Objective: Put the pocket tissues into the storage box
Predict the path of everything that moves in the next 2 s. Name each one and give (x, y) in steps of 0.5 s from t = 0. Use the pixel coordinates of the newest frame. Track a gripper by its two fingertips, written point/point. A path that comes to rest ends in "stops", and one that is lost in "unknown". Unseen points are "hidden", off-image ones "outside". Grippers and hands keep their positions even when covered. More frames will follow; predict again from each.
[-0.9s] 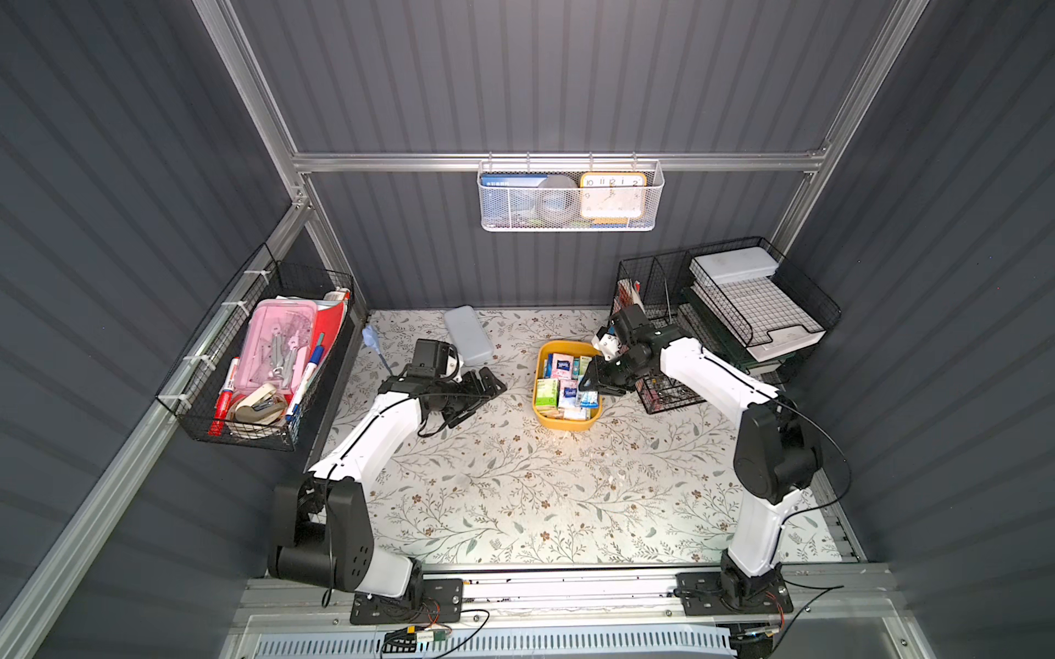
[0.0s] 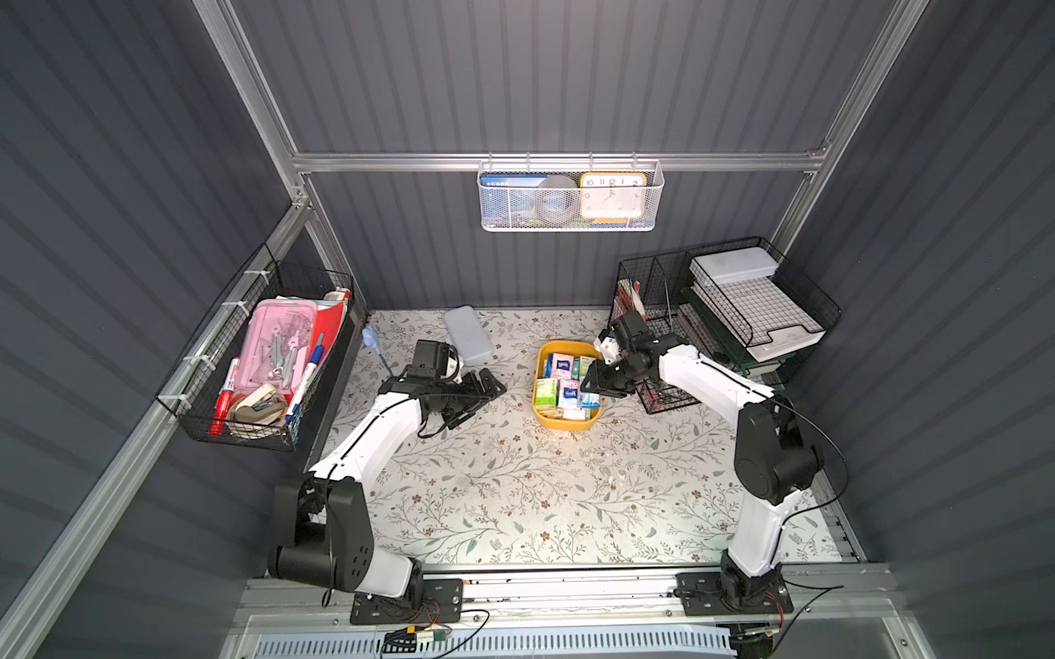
robot's left gripper: (474, 412)/(503, 391) (473, 414)/(502, 393) (452, 401)/(487, 386) (421, 393)/(462, 395) (421, 405)/(459, 406)
robot's right gripper: (582, 389)/(594, 391) (575, 391)/(600, 394) (587, 376)/(623, 374) (665, 400)/(709, 398) (678, 405)/(719, 409)

